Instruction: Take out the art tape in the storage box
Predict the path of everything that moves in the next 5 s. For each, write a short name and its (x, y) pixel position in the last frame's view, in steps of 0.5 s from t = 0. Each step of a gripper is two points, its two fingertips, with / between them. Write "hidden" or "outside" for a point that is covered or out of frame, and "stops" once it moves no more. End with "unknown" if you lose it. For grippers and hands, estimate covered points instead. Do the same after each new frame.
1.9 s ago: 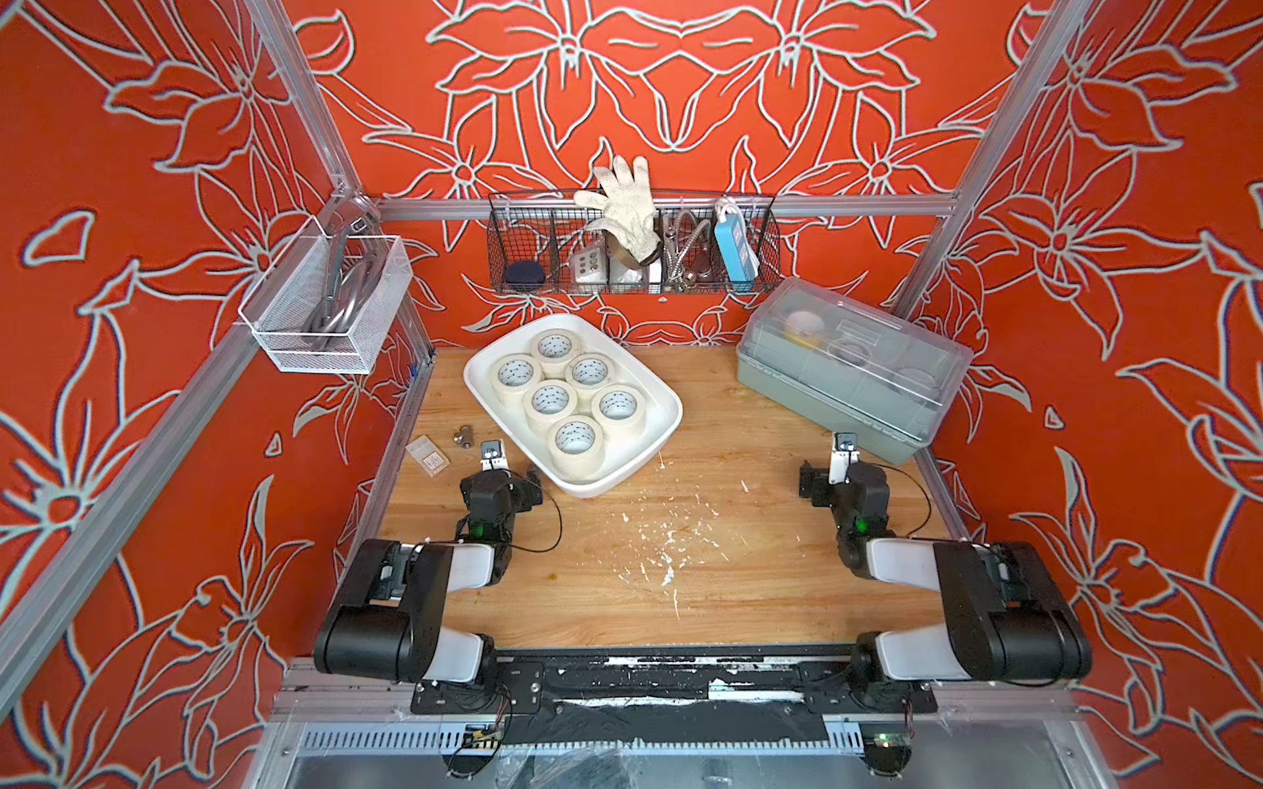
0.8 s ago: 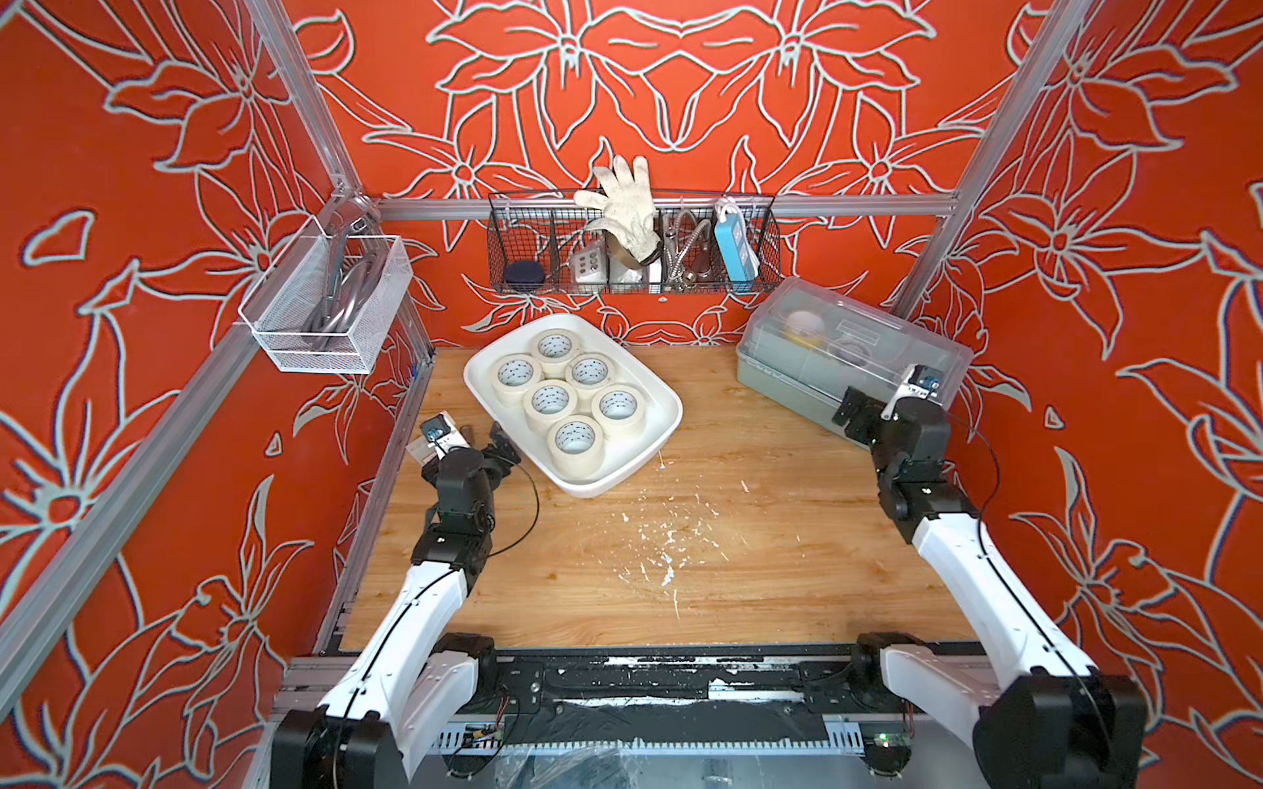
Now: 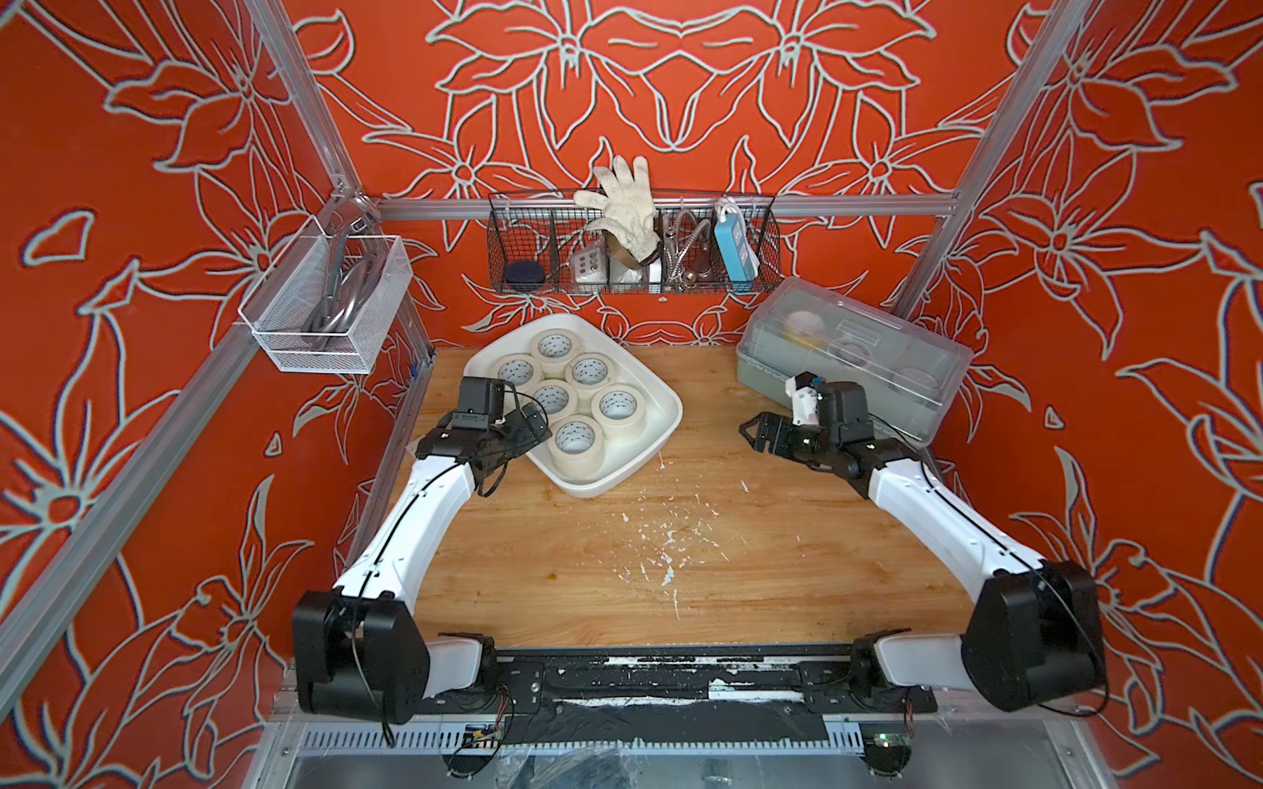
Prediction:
white storage box: (572, 402) (572, 402) (572, 402) (578, 408) (622, 432) (652, 442) stops
cream tape roll: (515, 375) (515, 375) (515, 375) (523, 371) (571, 385) (614, 387) (629, 385) stops
cream tape roll: (555, 347) (555, 347) (555, 347) (566, 349) (617, 369) (665, 380) (683, 383) stops
cream tape roll: (590, 373) (590, 373) (590, 373) (596, 381) (641, 406) (678, 421) (691, 424) stops
robot's left gripper: (501, 451)/(543, 424) (514, 456)/(551, 432) (517, 459)/(541, 444) (524, 456)/(528, 453) (545, 476)/(549, 474) (579, 468)/(584, 467) (582, 459)/(586, 459) (568, 443)/(594, 435) (540, 448)/(587, 433) (533, 468)/(580, 451) (535, 478)/(581, 460)
robot's right gripper: (740, 428)/(773, 438) (742, 434)/(776, 440) (744, 433)/(777, 439) (739, 434)/(771, 439) (732, 436)/(762, 441) (733, 438)/(764, 444) (733, 439)/(765, 447) (725, 422)/(762, 431) (707, 407)/(743, 415) (656, 391)/(690, 400) (644, 384)/(675, 396)

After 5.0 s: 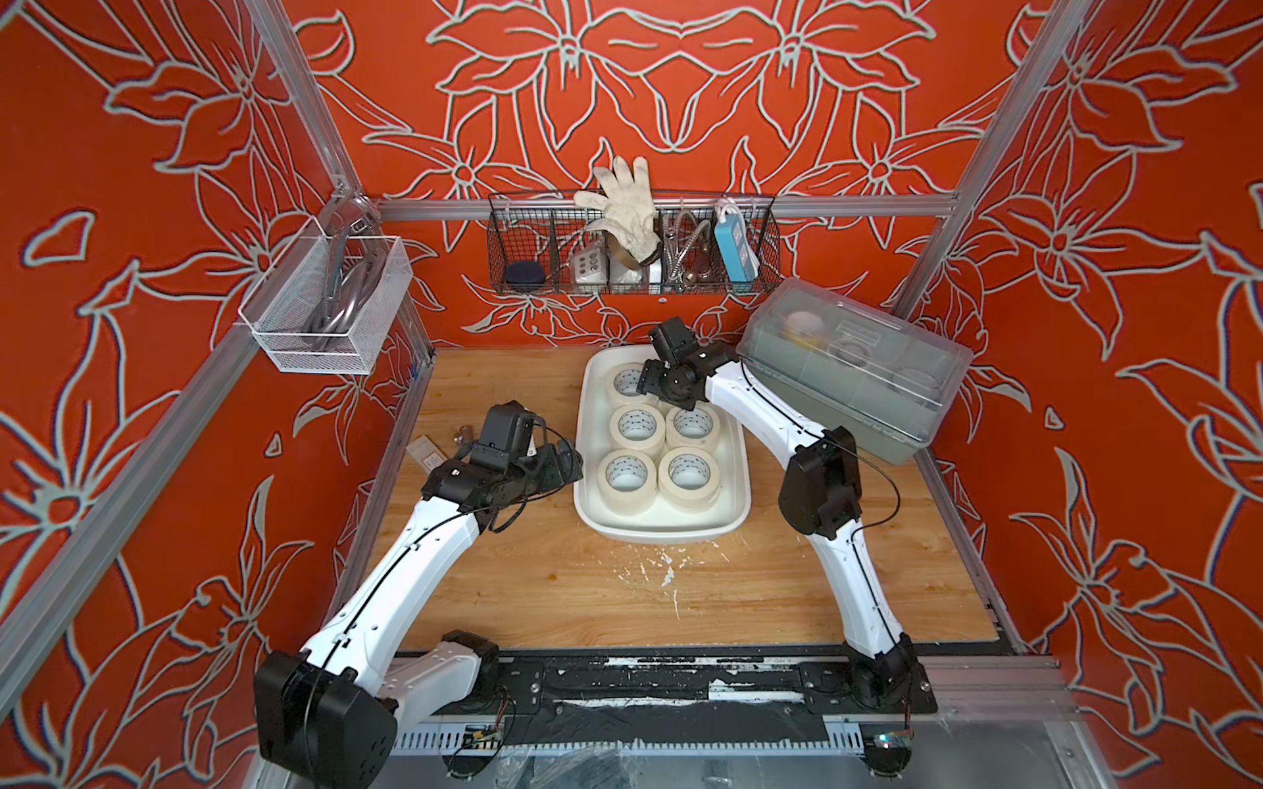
cream tape roll: (629, 385) (629, 385) (628, 383) (628, 381) (634, 379) (643, 393) (677, 430) (690, 443) (693, 449) (668, 432) (600, 379)
robot's left gripper: (535, 478)/(581, 460) (535, 478)/(581, 460) (534, 479)/(580, 461) (531, 480)/(578, 462) (531, 481)/(578, 461) (540, 460)/(584, 440) (599, 438)/(644, 431) (652, 441)/(689, 444) (670, 442)/(677, 443) (653, 437)/(662, 437) (577, 380)/(586, 378)
robot's right gripper: (644, 384)/(675, 396) (638, 385)/(662, 395) (638, 382)/(655, 391) (643, 383)/(651, 387) (652, 379)/(661, 382) (664, 387)/(673, 387) (696, 423)/(705, 422) (714, 434)/(725, 433) (719, 439)/(730, 438) (733, 427)/(763, 423) (746, 439)/(777, 435)

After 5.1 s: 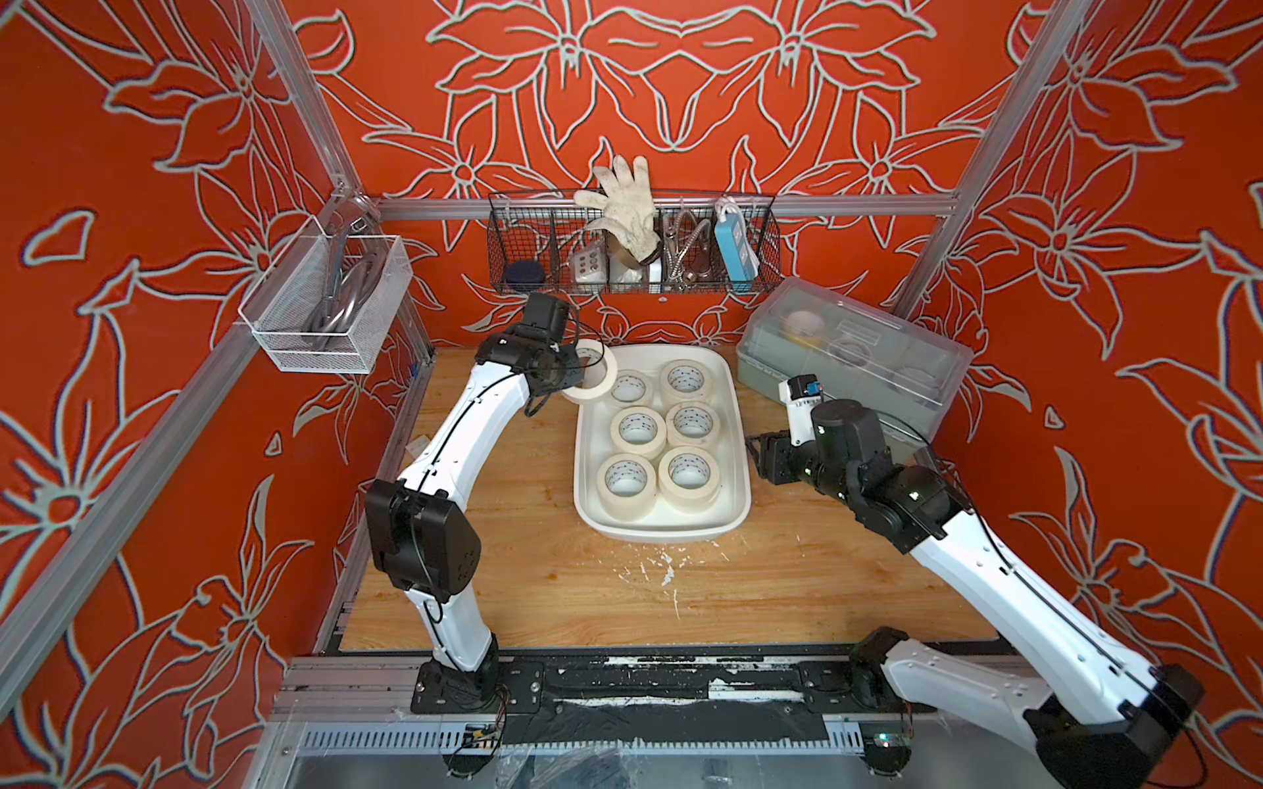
cream tape roll: (586, 369) (553, 398) (555, 412) stops
robot's left gripper: (558, 377)/(566, 374) (529, 409)/(536, 405) (533, 421)/(540, 417) (532, 430)/(546, 421) (514, 419)/(548, 401) (508, 405)/(553, 382) (523, 442)/(572, 428) (522, 449)/(571, 434) stops
robot's right gripper: (748, 440)/(779, 436) (753, 449)/(784, 446) (759, 455)/(790, 452) (763, 456)/(794, 453) (762, 457)/(793, 454) (761, 453)/(790, 454) (747, 431)/(782, 439) (722, 383)/(754, 401) (704, 380)/(734, 395) (694, 384)/(720, 397) (695, 387)/(712, 395)

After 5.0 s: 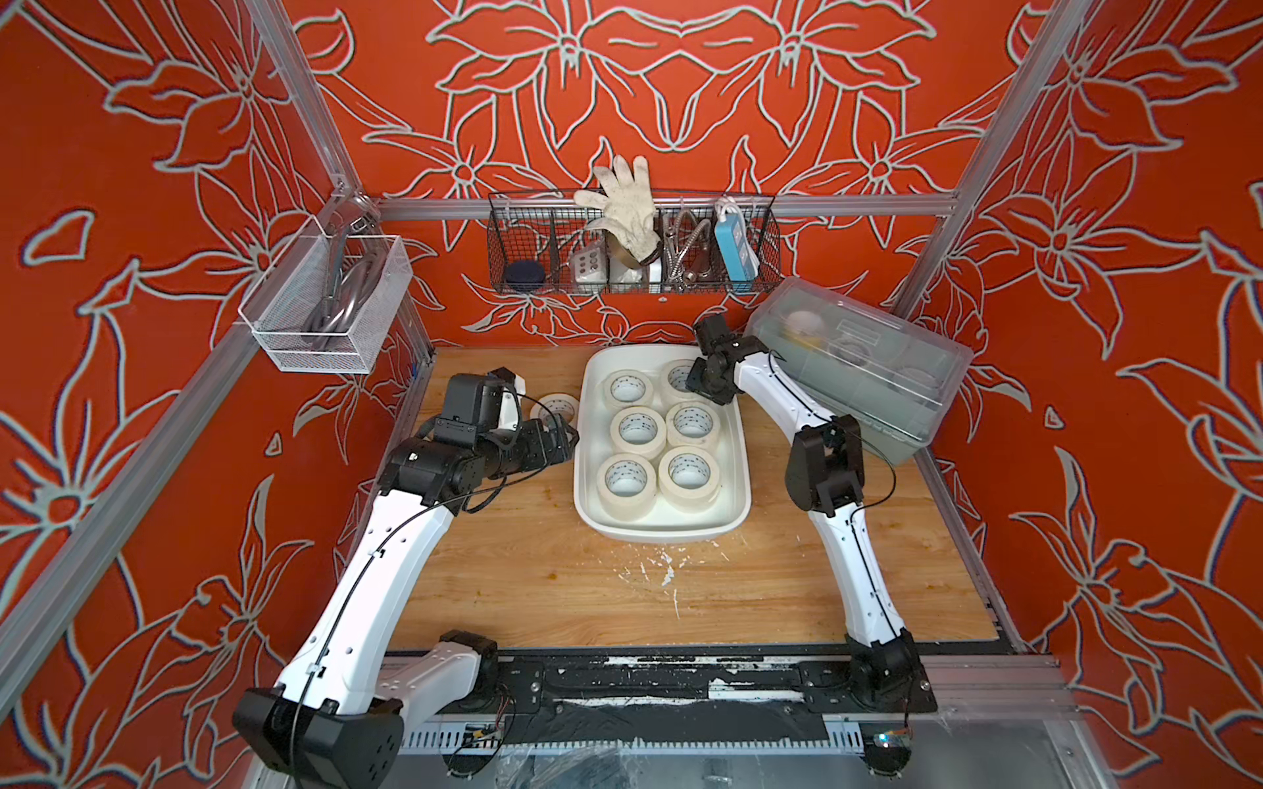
cream tape roll: (683, 379) (687, 377) (708, 365) (727, 412) (729, 459) (727, 484) (723, 491) (721, 491) (715, 490) (678, 457) (605, 398)
robot's left gripper: (531, 451)/(578, 437) (532, 451)/(579, 438) (534, 452)/(581, 439) (548, 456)/(596, 446) (586, 450)/(635, 448) (632, 453)/(681, 458) (673, 471)/(715, 480) (682, 476)/(707, 482) (690, 481)/(702, 483) (657, 461)/(668, 461) (575, 402)/(584, 399)
robot's right gripper: (695, 387)/(712, 395) (703, 382)/(711, 385) (727, 357)/(736, 360) (750, 412)/(759, 414) (748, 456)/(759, 456) (746, 479)/(757, 478) (742, 483)/(752, 482) (740, 484)/(751, 482) (737, 483)/(754, 480) (738, 471)/(767, 467) (753, 463)/(782, 458)

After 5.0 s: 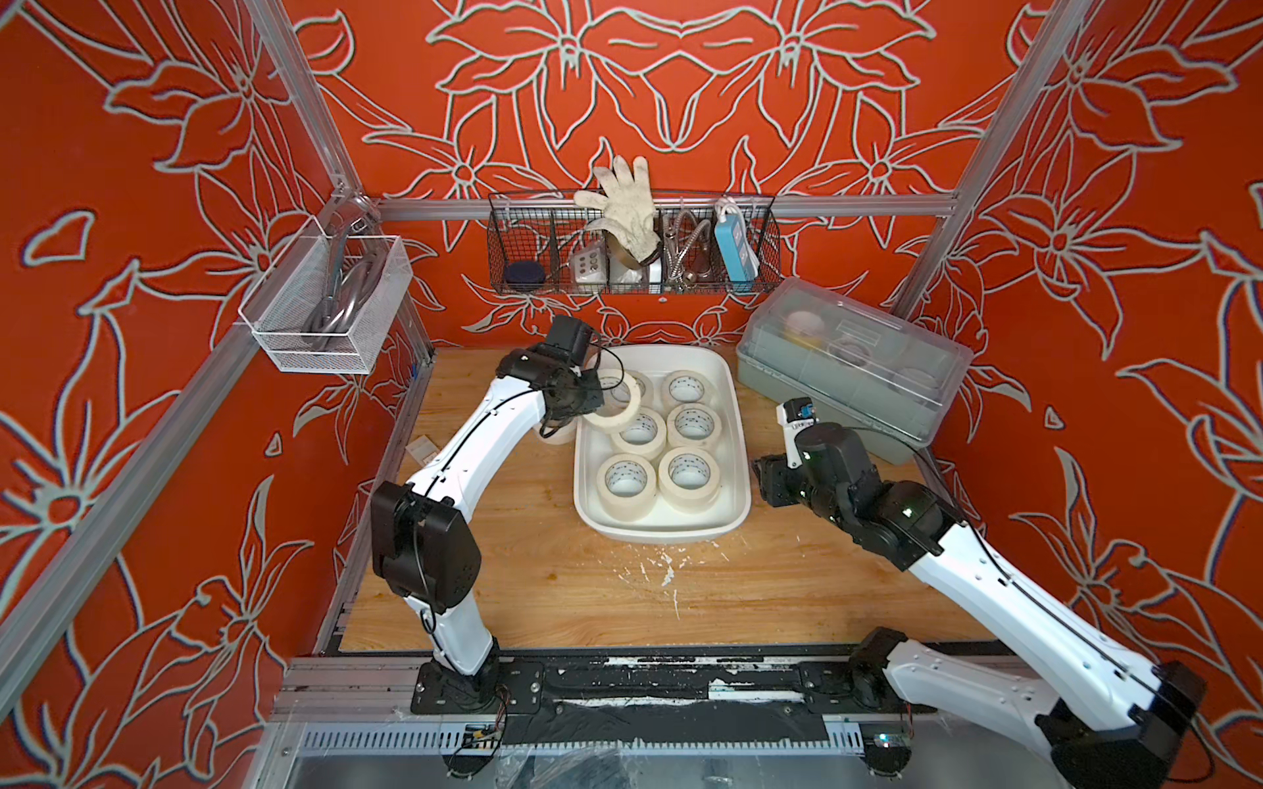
cream tape roll: (610, 398) (541, 387) (503, 400) (500, 404) (505, 415) stops
robot's left gripper: (580, 404)/(590, 401) (512, 399)/(520, 393) (479, 417)/(485, 410) (477, 416)/(483, 409) (487, 429)/(492, 423) (484, 436)/(495, 422) (477, 429)/(506, 397) (518, 434)/(562, 411) (532, 465)/(581, 447) stops
robot's right gripper: (753, 462)/(782, 458) (756, 467)/(785, 463) (757, 472)/(785, 468) (762, 476)/(789, 471) (762, 477)/(790, 473) (765, 477)/(794, 473) (772, 475)/(802, 471) (752, 475)/(783, 472) (720, 449)/(756, 448) (710, 421)/(746, 431) (697, 423)/(730, 434)

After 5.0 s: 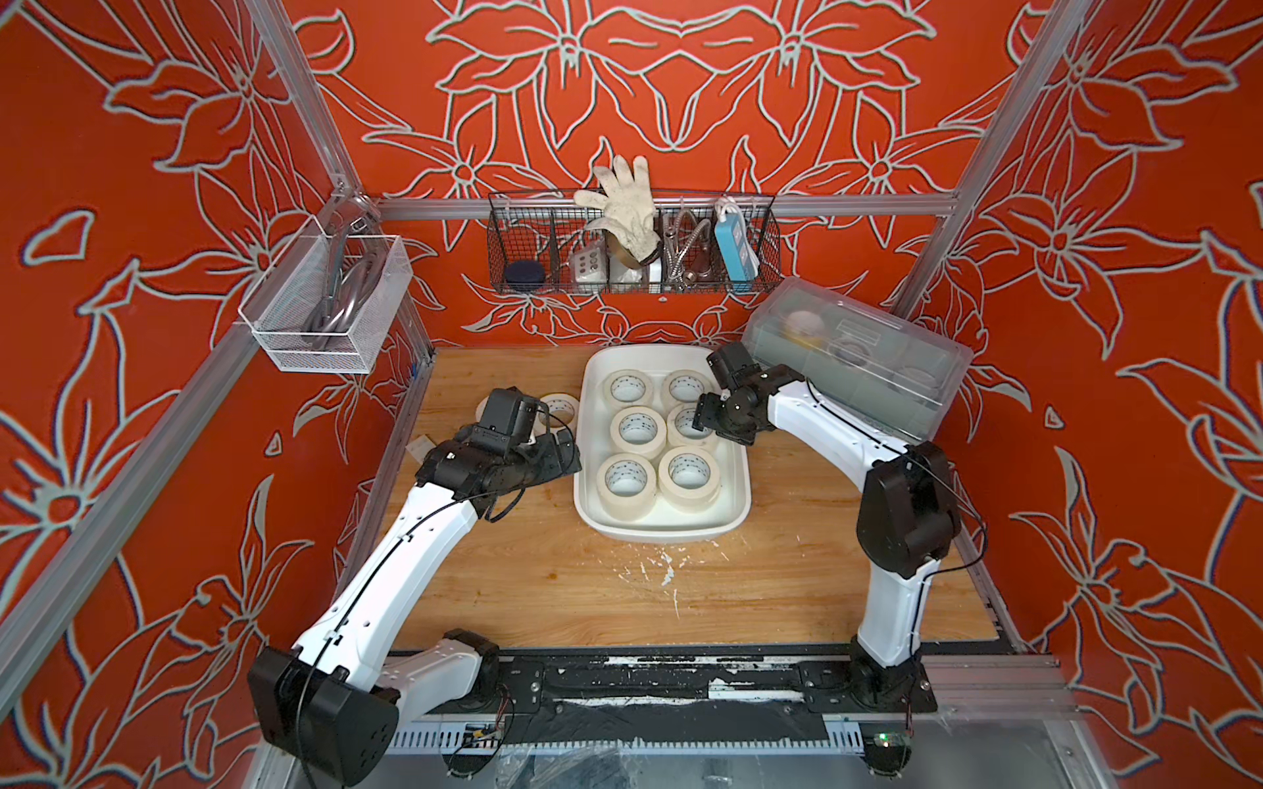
cream tape roll: (691, 424) (691, 424) (691, 424) (691, 422) (692, 415) (701, 395) (708, 434) (696, 465) (685, 477) stops
robot's left gripper: (527, 470)/(577, 453) (528, 471)/(578, 454) (528, 471)/(578, 454) (528, 471)/(578, 455) (527, 471)/(577, 454) (537, 465)/(587, 451) (575, 450)/(628, 449) (615, 451)/(666, 458) (636, 468)/(678, 475) (651, 475)/(665, 477) (647, 477)/(656, 478)
robot's right gripper: (697, 424)/(729, 435) (696, 430)/(725, 441) (697, 422)/(721, 432) (705, 422)/(719, 428) (708, 423)/(716, 426) (721, 393)/(729, 395) (731, 428)/(741, 428) (717, 460)/(726, 459) (704, 470)/(714, 468) (702, 473)/(711, 471) (699, 463)/(725, 455)

